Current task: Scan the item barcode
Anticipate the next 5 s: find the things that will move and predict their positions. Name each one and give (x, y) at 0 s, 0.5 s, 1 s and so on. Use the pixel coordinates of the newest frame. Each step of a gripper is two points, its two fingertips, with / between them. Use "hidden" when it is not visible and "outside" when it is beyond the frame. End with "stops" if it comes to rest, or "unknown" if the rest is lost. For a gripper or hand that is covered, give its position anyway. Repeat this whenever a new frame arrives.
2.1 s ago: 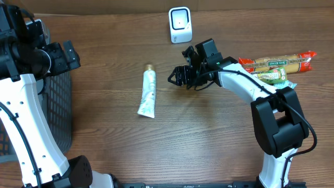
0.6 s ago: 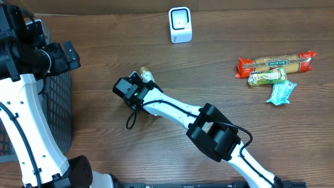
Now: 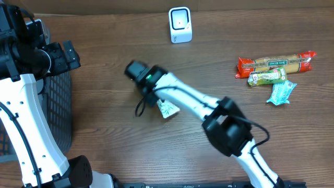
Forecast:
white tube with gold cap: (158, 96) (171, 92) (179, 89) (182, 88) (182, 89) (180, 91) (174, 83) (173, 56) (183, 35) (195, 20) (203, 10)
robot's right gripper: (155, 94)/(156, 94) (168, 92)/(184, 89) (160, 83)/(179, 71) (184, 80)/(200, 73) (174, 94)/(188, 85) (182, 92)/(183, 92) (171, 94)/(172, 94) (174, 49)/(175, 49) (177, 45)/(177, 45) (201, 17)/(202, 17) (204, 5)/(205, 4)

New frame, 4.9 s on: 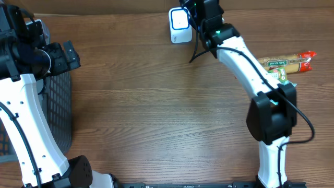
white tube with gold cap: (204, 9) (201, 11) (198, 13) (194, 21) (186, 35) (248, 23) (284, 60) (291, 88) (292, 97) stops
robot's right gripper: (202, 5)/(203, 4) (202, 15)/(202, 14) (201, 17)/(202, 16) (200, 20)/(201, 19) (190, 36)/(191, 35) (247, 27)/(248, 27) (299, 62)/(299, 63) (287, 75)/(294, 87) (263, 56)/(283, 74) (264, 64)/(292, 78) (250, 60)/(281, 56)

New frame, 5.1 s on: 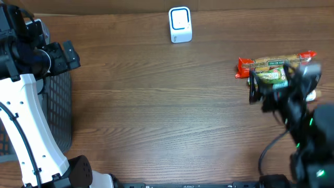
robot's left gripper: (46, 71)/(77, 58) (46, 71)/(77, 58) (46, 71)/(77, 58) (46, 71)/(77, 58) (44, 69)/(76, 57) (46, 53)/(83, 47) (83, 98)/(113, 97) (90, 112)/(118, 110) stops
robot's right gripper: (250, 71)/(281, 65) (241, 106)/(269, 98) (239, 110)/(265, 103) stops

